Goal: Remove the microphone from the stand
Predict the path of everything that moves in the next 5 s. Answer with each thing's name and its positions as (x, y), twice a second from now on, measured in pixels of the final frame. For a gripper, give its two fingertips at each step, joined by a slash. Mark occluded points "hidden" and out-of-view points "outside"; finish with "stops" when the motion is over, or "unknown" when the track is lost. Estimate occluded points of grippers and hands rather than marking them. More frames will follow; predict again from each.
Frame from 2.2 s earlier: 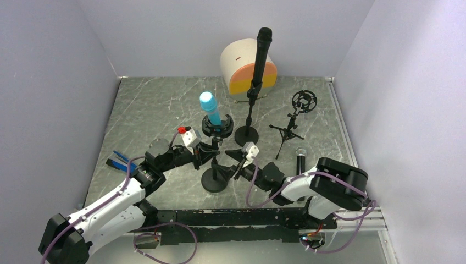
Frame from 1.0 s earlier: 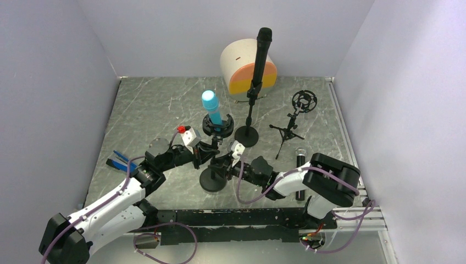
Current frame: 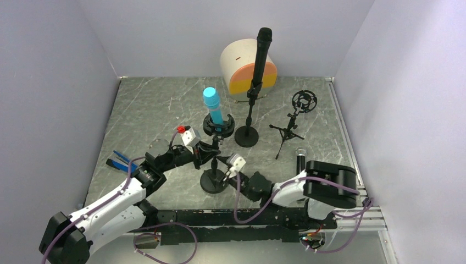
robot's right gripper: (204, 170)/(215, 157) (208, 172)/(214, 160) (208, 163)/(210, 159) (207, 162)/(212, 158) (208, 170)/(221, 159) (209, 168)/(215, 157) (208, 166)/(211, 160) (207, 163)/(210, 160) (207, 166)/(218, 160) (216, 171)/(229, 163) (236, 152)/(250, 153)

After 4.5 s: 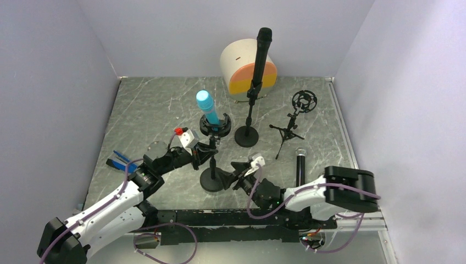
blue microphone: (208, 111) (208, 113) (208, 115) (207, 118) (207, 122) (207, 122) (207, 122) (205, 118) (204, 116) (206, 118) (207, 121)
robot's left gripper: (217, 149)/(217, 149) (217, 149)/(217, 149) (218, 151)/(219, 152) (217, 153)/(220, 159) (215, 153)/(219, 162) (214, 151)/(219, 160) (217, 152)/(220, 159) (219, 154)/(221, 158) (218, 155)/(219, 157) stops
robot's right gripper: (217, 170)/(230, 162) (236, 152)/(251, 153) (234, 145)/(252, 147) (225, 144)/(244, 143) (220, 144)/(239, 142) (211, 144)/(231, 141) (211, 147)/(231, 144) (213, 145)/(233, 142) (212, 149)/(232, 146) (216, 140)/(236, 137) (214, 142)/(234, 140)

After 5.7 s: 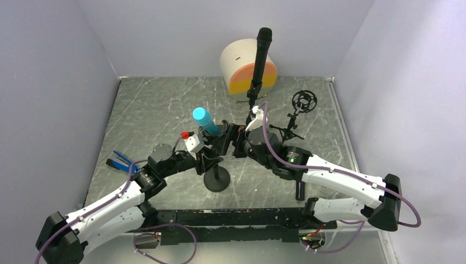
blue microphone: (207, 123) (207, 122) (207, 122) (207, 123) (207, 124) (208, 126) (206, 129) (205, 133) (203, 137) stops
robot's left gripper: (221, 154)/(223, 158) (221, 156)/(221, 156) (220, 156)/(220, 157) (220, 156)/(221, 157) (220, 157)/(221, 157) (221, 158)/(221, 159) (219, 161)/(219, 162) (217, 162)/(219, 168) (214, 163)/(218, 168) (208, 170)/(212, 176) (206, 165)/(210, 170)
robot's right gripper: (213, 142)/(233, 142) (214, 141)/(233, 142) (213, 141)/(232, 142) (212, 142)/(230, 144) (213, 143)/(229, 146) (213, 145)/(228, 149) (211, 148)/(227, 152) (209, 151)/(224, 155) (210, 154)/(226, 160) (210, 155)/(226, 161) (212, 154)/(230, 156)

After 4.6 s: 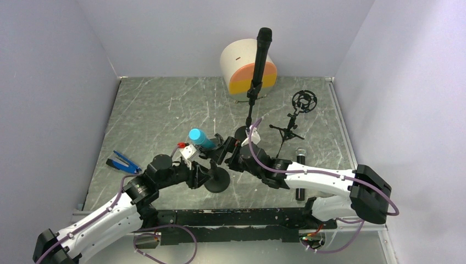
blue microphone: (202, 140) (205, 141) (209, 142) (216, 141) (217, 141) (216, 141) (217, 141) (207, 128) (195, 121) (170, 141) (163, 163)
robot's left gripper: (208, 170)/(212, 176) (205, 164)/(210, 169) (198, 146)/(204, 154) (207, 130)/(216, 142) (216, 134)/(223, 150) (217, 132)/(224, 147) (221, 132)/(225, 143) (214, 123)/(220, 134) (199, 105)/(208, 112) (166, 127)/(176, 128) (162, 150)/(171, 147)
robot's right gripper: (210, 155)/(226, 161) (212, 154)/(230, 156) (212, 157)/(229, 158) (212, 157)/(229, 158) (211, 158)/(229, 158) (212, 158)/(229, 157) (212, 158)/(229, 157) (214, 158)/(231, 157) (214, 157)/(232, 157) (216, 156)/(233, 155) (218, 155)/(234, 150)

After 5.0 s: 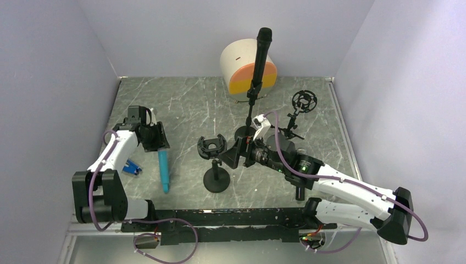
blue microphone: (163, 166) (151, 165) (150, 167) (148, 168) stops
round-base stand with shock mount: (214, 163) (214, 163) (214, 163) (209, 162) (194, 158) (180, 150) (165, 138) stops
robot's left gripper: (160, 149)/(168, 147) (144, 155)/(162, 151) (137, 140)/(157, 134) (140, 145)/(159, 137) (128, 155)/(148, 144) (119, 161)/(138, 147) (118, 162)/(137, 148) (119, 161)/(139, 147) (126, 155)/(145, 144) (131, 151)/(151, 142) (131, 148)/(151, 141)
robot's right gripper: (219, 155)/(234, 150) (223, 163)/(237, 157) (216, 183)/(232, 171) (208, 171)/(219, 163) (195, 161)/(200, 158) (167, 144)/(172, 141) (157, 149)/(171, 138) (194, 145)/(213, 135) (243, 126)/(261, 125) (246, 120)/(259, 117) (245, 114)/(251, 113)

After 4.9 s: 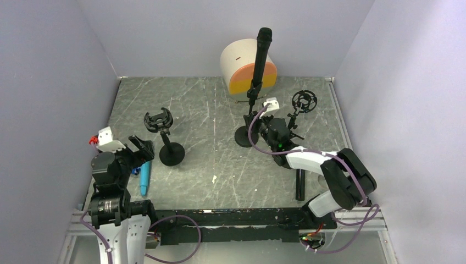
black microphone: (261, 58) (257, 64) (243, 77) (229, 90) (224, 98) stops
round-base stand with clip: (249, 117) (246, 123) (237, 136) (228, 148) (224, 155) (224, 156) (224, 156) (223, 157) (222, 158) (222, 159) (219, 159)
robot's left gripper: (130, 149)/(150, 141) (137, 137)/(156, 132) (161, 125)/(175, 128) (180, 132)/(191, 140) (204, 144)/(214, 154) (218, 140)/(230, 153) (222, 136)/(234, 149) (226, 142)/(234, 151) (229, 148)/(230, 149) (227, 153)/(228, 155) (224, 151)/(225, 152)
robot's right gripper: (244, 115)/(253, 113) (246, 118)/(248, 117) (231, 138)/(233, 136) (223, 153)/(225, 151) (220, 156)/(223, 154) (219, 164)/(231, 156) (234, 172)/(246, 166) (237, 171)/(250, 164) (234, 166)/(244, 159) (216, 169)/(220, 157) (214, 164)/(215, 162)

